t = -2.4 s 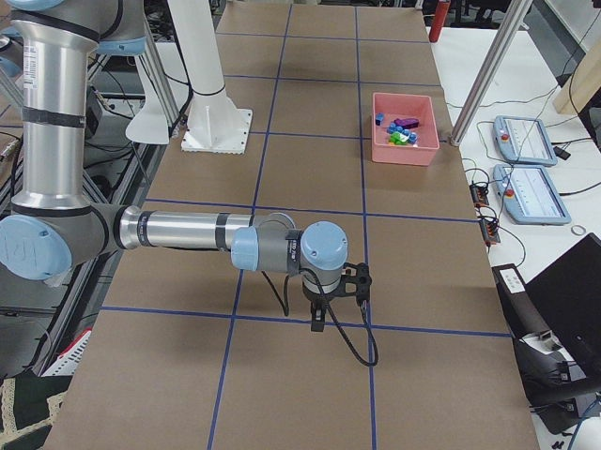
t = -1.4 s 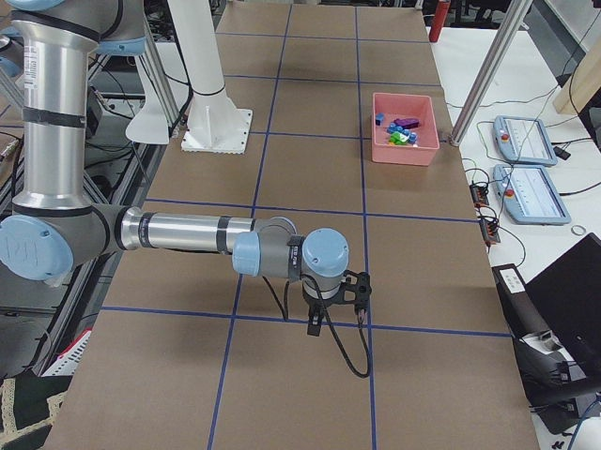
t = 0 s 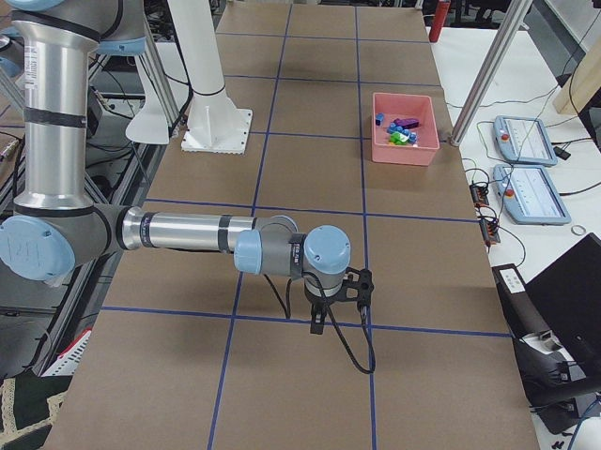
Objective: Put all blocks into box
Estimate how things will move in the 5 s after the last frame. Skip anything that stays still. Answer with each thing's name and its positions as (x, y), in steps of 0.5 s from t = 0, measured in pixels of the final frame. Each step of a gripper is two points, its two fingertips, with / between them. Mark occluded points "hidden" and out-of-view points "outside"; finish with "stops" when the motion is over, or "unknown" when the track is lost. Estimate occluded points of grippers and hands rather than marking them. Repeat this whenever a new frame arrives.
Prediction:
robot's right gripper: (322, 291)/(318, 325) (322, 294)/(319, 328) (322, 298)/(320, 332) (328, 295)/(328, 329) (335, 289)/(336, 322) (344, 289)/(345, 322) (344, 289)/(346, 322) (339, 289)/(340, 322) (322, 287)/(322, 320) stops

